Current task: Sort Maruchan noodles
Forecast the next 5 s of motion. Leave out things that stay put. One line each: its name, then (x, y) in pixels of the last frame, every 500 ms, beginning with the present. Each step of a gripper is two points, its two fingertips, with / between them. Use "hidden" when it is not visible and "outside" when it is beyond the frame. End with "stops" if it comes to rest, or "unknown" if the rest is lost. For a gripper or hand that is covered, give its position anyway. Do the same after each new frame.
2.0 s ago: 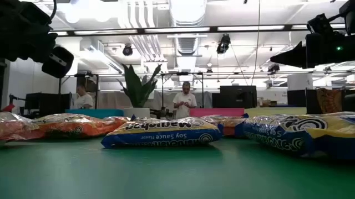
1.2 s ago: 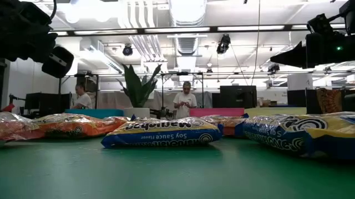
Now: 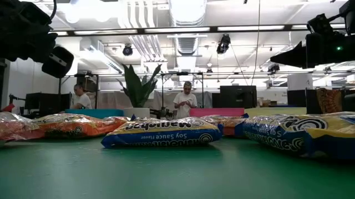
robot's left gripper: (54, 37)/(50, 33) (54, 37)/(50, 33) (54, 37)/(50, 33) (54, 37)/(50, 33) (54, 37)/(50, 33) (71, 7)/(67, 3) outside outside outside (117, 19)/(118, 16) (109, 67)/(114, 62)
robot's right gripper: (270, 69)/(270, 69) (270, 69)/(270, 69) (270, 69)/(270, 69) (270, 69)/(270, 69) (270, 69)/(270, 69) (270, 69)/(270, 69) (269, 59)/(269, 59) (271, 39)/(272, 40) (260, 35)/(260, 35) (256, 34)/(257, 34) (254, 35)/(254, 35)

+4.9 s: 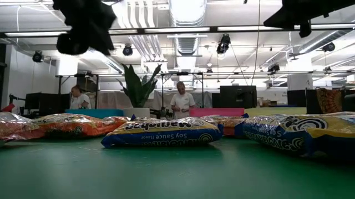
orange noodle packet: (132, 124) (132, 124) (132, 124) (132, 124) (133, 122) (150, 102) (181, 67) (202, 72) (206, 91) (204, 99) (200, 105)
robot's left gripper: (110, 58)/(112, 54) (110, 94)/(122, 87) (119, 107)/(129, 103) (111, 124)/(122, 119) (120, 124)/(124, 122) (139, 102)/(139, 102) (173, 56)/(173, 56) (196, 67)/(197, 67) (201, 86)/(201, 86) (200, 89)/(200, 90) (201, 89)/(201, 91)
robot's right gripper: (255, 34)/(256, 35) (260, 50)/(260, 50) (266, 63)/(266, 63) (266, 65)/(266, 65) (266, 64)/(266, 65) (262, 59)/(262, 59) (261, 55)/(261, 55) (263, 57)/(263, 57) (264, 60)/(264, 60) (263, 58)/(263, 58) (263, 55)/(263, 55)

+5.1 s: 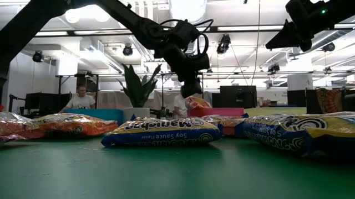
orange noodle packet: (200, 106) (200, 106) (200, 106) (200, 106) (200, 106) (200, 106) (201, 108) (203, 111) (204, 113) (206, 116) hidden
robot's left gripper: (201, 89)/(201, 92) (204, 72)/(205, 74) (189, 67)/(189, 67) (177, 29)/(177, 29) (171, 33)/(171, 33) (168, 35)/(168, 35) (168, 36)/(168, 36) (168, 38)/(168, 38) (167, 38)/(167, 38) (165, 47)/(165, 47) (160, 58)/(160, 58)
robot's right gripper: (263, 55)/(263, 55) (263, 55)/(263, 55) (256, 63)/(256, 63) (227, 53)/(227, 53) (210, 67)/(210, 67) (201, 91)/(201, 91) (199, 93)/(200, 95) (198, 108)/(199, 110) (200, 101)/(200, 101) (204, 78)/(204, 78) (217, 82)/(217, 82)

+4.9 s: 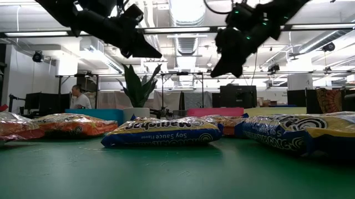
blue and yellow noodle packet: (224, 123) (224, 123) (224, 123) (223, 122) (223, 121) (222, 120) (220, 118) (218, 115) (214, 112) (214, 111) (226, 100)
robot's left gripper: (161, 57)/(161, 57) (160, 58)/(160, 58) (162, 58)/(162, 58) (187, 86)/(187, 86) (196, 120)/(196, 120) (197, 133)/(197, 133) (196, 134)/(196, 134) (196, 134)/(196, 134) (196, 133)/(196, 133) (190, 128)/(190, 128) (184, 105)/(184, 105)
robot's right gripper: (213, 77)/(213, 77) (236, 102)/(236, 102) (237, 103)/(240, 105) (229, 102)/(240, 110) (225, 114)/(239, 122) (218, 116)/(231, 125) (202, 111)/(212, 126) (203, 107)/(211, 120) (205, 111)/(209, 117) (207, 113)/(209, 116) (220, 99)/(222, 102)

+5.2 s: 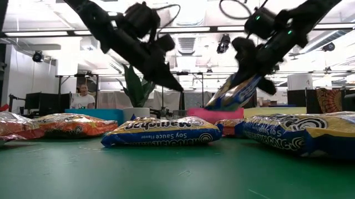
blue and yellow noodle packet: (234, 92) (254, 73) (260, 61) (263, 65) (260, 85) (257, 99) (254, 107) (252, 104) (248, 92) (248, 87) (248, 118)
robot's left gripper: (182, 89)/(182, 89) (180, 68)/(180, 68) (178, 69)/(178, 69) (171, 75)/(171, 75) (169, 77)/(169, 77) (169, 77)/(169, 77) (169, 77)/(169, 77) (169, 77)/(169, 77) (170, 79)/(170, 79) (172, 78)/(172, 78) (175, 76)/(175, 76)
robot's right gripper: (234, 87)/(235, 89) (249, 68)/(252, 70) (258, 58)/(260, 58) (261, 65)/(264, 64) (257, 83)/(259, 82) (255, 103)/(257, 102) (252, 111)/(255, 109) (248, 109)/(254, 106) (234, 86)/(243, 83) (227, 63)/(235, 64) (244, 81)/(252, 82)

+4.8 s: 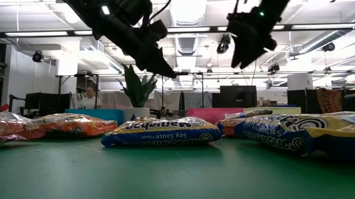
blue and yellow noodle packet: (248, 118) (248, 118) (248, 118) (246, 117) (241, 114) (239, 113) (238, 111) (235, 96) (239, 76) (252, 77) (255, 83)
robot's left gripper: (175, 76)/(175, 76) (178, 75)/(178, 75) (212, 80)/(212, 80) (230, 114)/(230, 114) (224, 126)/(224, 126) (224, 126)/(224, 126) (223, 126)/(223, 126) (210, 96)/(210, 96) (184, 56)/(184, 56) (176, 56)/(176, 56) (165, 46)/(165, 46)
robot's right gripper: (236, 69)/(243, 70) (252, 92)/(262, 92) (250, 100)/(259, 103) (249, 110)/(259, 115) (240, 107)/(250, 114) (233, 113)/(242, 121) (235, 114)/(237, 117) (231, 95)/(233, 98) (238, 69)/(240, 71) (258, 80)/(259, 80) (263, 92)/(264, 92)

